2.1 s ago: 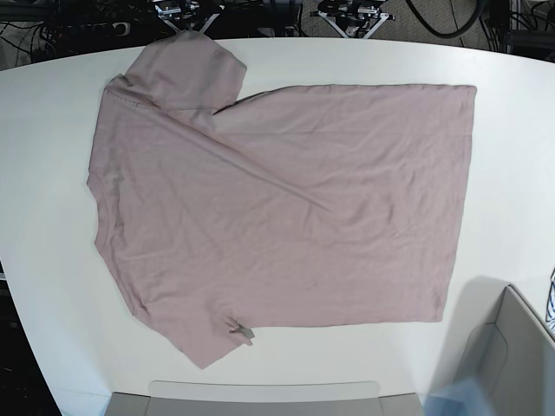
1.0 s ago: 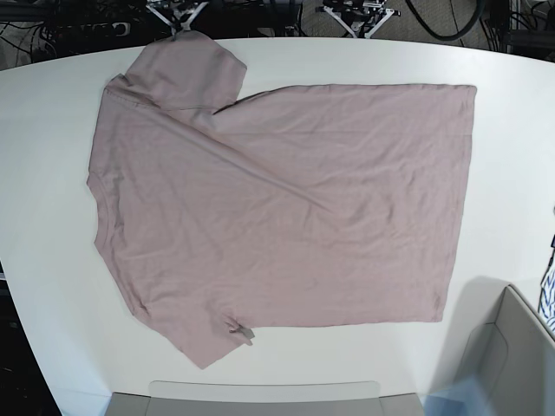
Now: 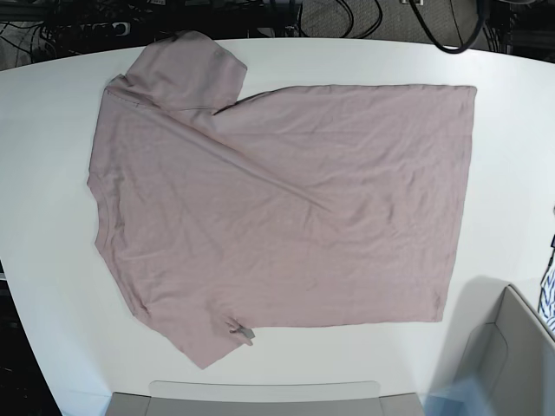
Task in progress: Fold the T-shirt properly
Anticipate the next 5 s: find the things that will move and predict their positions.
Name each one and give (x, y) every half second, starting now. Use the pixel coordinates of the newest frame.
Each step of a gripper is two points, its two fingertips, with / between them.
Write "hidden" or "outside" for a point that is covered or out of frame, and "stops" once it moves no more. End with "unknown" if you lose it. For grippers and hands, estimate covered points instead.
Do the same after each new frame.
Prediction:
dusty pink T-shirt: (269, 198) (269, 198) (269, 198) (269, 198) (269, 198) (269, 198) (269, 198) (269, 198) (269, 198) (269, 198) (269, 184)
robot's left gripper: outside (429, 32)/(428, 32) (388, 84)/(388, 84) (383, 87)/(373, 85) (384, 87)/(373, 85) (384, 86)/(373, 84) (416, 102)/(403, 104) (474, 109)/(465, 117) (478, 95)/(467, 102) (441, 98)/(434, 101) (457, 84)/(456, 85)
robot's right gripper: outside (138, 44)/(137, 44) (137, 88)/(137, 88) (107, 99)/(91, 99) (119, 75)/(108, 73) (151, 83)/(140, 81) (164, 76)/(154, 75) (164, 76)/(153, 75) (164, 76)/(153, 76) (161, 77)/(154, 77) (129, 73)/(129, 73)

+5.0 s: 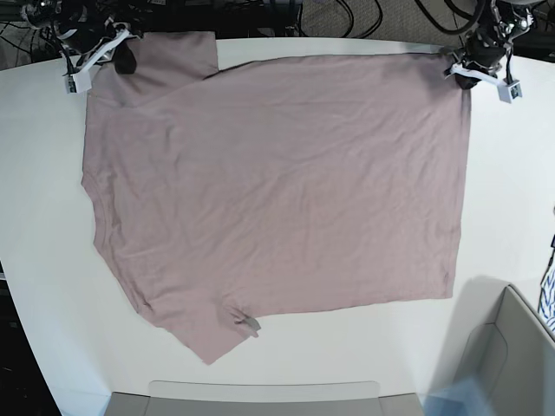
dusty pink T-shirt: (269, 184) (267, 182) (266, 195) (267, 204) (266, 212) (266, 215) (266, 216) (266, 217) (266, 217) (266, 214) (268, 191)
robot's left gripper: (457, 84)/(456, 85) (472, 97)/(471, 97) (470, 133)/(469, 134) (469, 150)/(468, 151) (472, 165)/(471, 166) (459, 181)/(458, 182) (459, 182)/(456, 184) (487, 187)/(482, 189) (420, 176)/(419, 176) (418, 137)/(418, 137) (421, 90)/(420, 90)
robot's right gripper: (129, 73)/(129, 73) (118, 83)/(117, 83) (126, 124)/(125, 124) (135, 160)/(134, 160) (134, 180)/(133, 180) (130, 202)/(129, 202) (136, 204)/(130, 206) (117, 225)/(99, 229) (119, 181)/(119, 181) (116, 156)/(116, 156) (118, 118)/(117, 119)

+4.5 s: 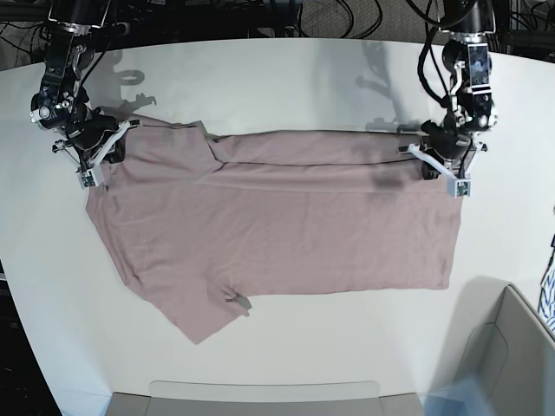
dusty pink T-shirt: (266, 214) (268, 191) (270, 168) (272, 146) (272, 146) (276, 144) stops
robot's left gripper: (418, 137)/(418, 137) (421, 90)/(420, 90) (421, 67)/(421, 67) (436, 75)/(436, 75) (447, 120)/(447, 120) (447, 119)/(447, 119) (447, 126)/(446, 126) (446, 126)/(446, 126) (438, 124)/(437, 124) (456, 167)/(446, 168) (481, 208)/(471, 210)
robot's right gripper: (116, 156)/(116, 156) (118, 118)/(117, 119) (123, 100)/(122, 100) (95, 131)/(95, 131) (123, 229)/(123, 229) (128, 205)/(128, 205) (133, 209)/(126, 213) (137, 256)/(120, 259) (168, 246)/(152, 249) (178, 239)/(163, 241) (171, 238)/(156, 241)

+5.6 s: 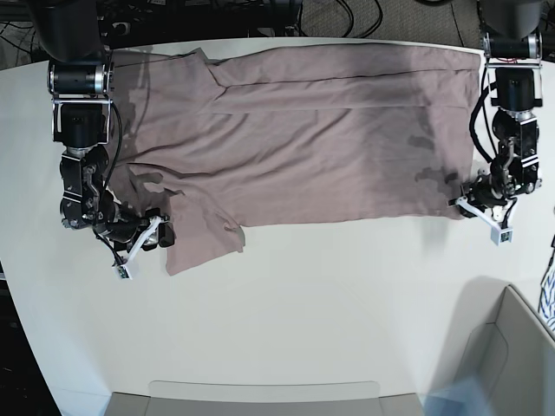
dusty pink T-shirt: (279, 142) (278, 142) (278, 142) (277, 145) (274, 150) (272, 168) (272, 161) (269, 144) (264, 136) (261, 130) (258, 128)
robot's left gripper: (464, 201)/(454, 202) (453, 195)/(443, 195) (459, 192)/(449, 194) (451, 200)/(446, 201) (454, 211)/(453, 211) (457, 240)/(457, 240) (455, 207)/(454, 207) (469, 186)/(468, 186) (463, 159)/(462, 159) (457, 136)/(456, 136) (449, 113)/(448, 113)
robot's right gripper: (167, 237)/(152, 239) (166, 237)/(151, 239) (166, 237)/(151, 239) (166, 236)/(156, 238) (163, 273)/(161, 273) (157, 295)/(156, 296) (147, 267)/(145, 267) (128, 233)/(127, 234) (106, 202)/(105, 202) (90, 162)/(89, 163) (96, 133)/(95, 133)

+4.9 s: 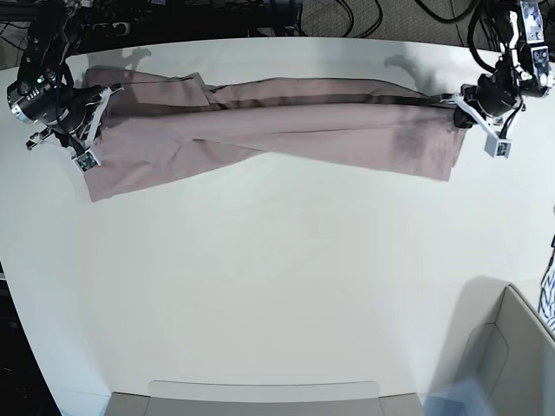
dusty pink T-shirt: (258, 128) (258, 128) (257, 128) (256, 129) (255, 129) (264, 129) (279, 127) (276, 125) (266, 124) (255, 124) (243, 126)
robot's left gripper: (454, 117)/(453, 117) (464, 126)/(455, 125) (453, 148)/(441, 145) (457, 135)/(447, 133) (436, 130)/(425, 127) (450, 122)/(448, 122) (466, 111)/(465, 111) (485, 112)/(484, 112) (486, 124)/(484, 124) (412, 111)/(410, 111) (313, 118)/(311, 117)
robot's right gripper: (95, 133)/(94, 134) (112, 130)/(111, 130) (124, 130)/(109, 140) (129, 122)/(114, 131) (124, 127)/(110, 136) (124, 131)/(109, 140) (123, 135)/(109, 143) (123, 135)/(109, 143) (123, 134)/(109, 143) (129, 134)/(115, 143) (130, 134)/(115, 142)

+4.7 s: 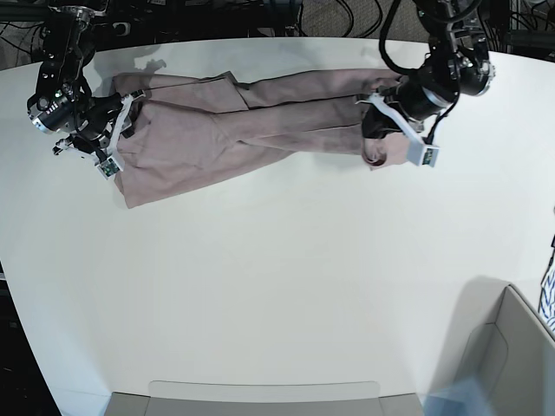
dusty pink T-shirt: (245, 125) (241, 128) (238, 129) (238, 129) (238, 129) (241, 129) (248, 130) (213, 142) (167, 157) (186, 154) (193, 153)
robot's left gripper: (368, 122)/(367, 122) (299, 120)/(298, 119) (283, 128)/(282, 128) (280, 128)/(271, 125) (291, 127)/(284, 125) (293, 119)/(286, 116) (292, 115)/(285, 112) (293, 113)/(287, 111) (343, 110)/(336, 109) (373, 107)/(366, 106) (372, 107)/(366, 106)
robot's right gripper: (129, 134)/(114, 142) (130, 134)/(115, 142) (134, 130)/(119, 139) (134, 132)/(119, 140) (112, 137)/(100, 139) (124, 146)/(115, 147) (165, 141)/(159, 142) (107, 170)/(104, 171) (102, 188)/(99, 189) (193, 183)/(190, 186) (241, 147)/(236, 155)

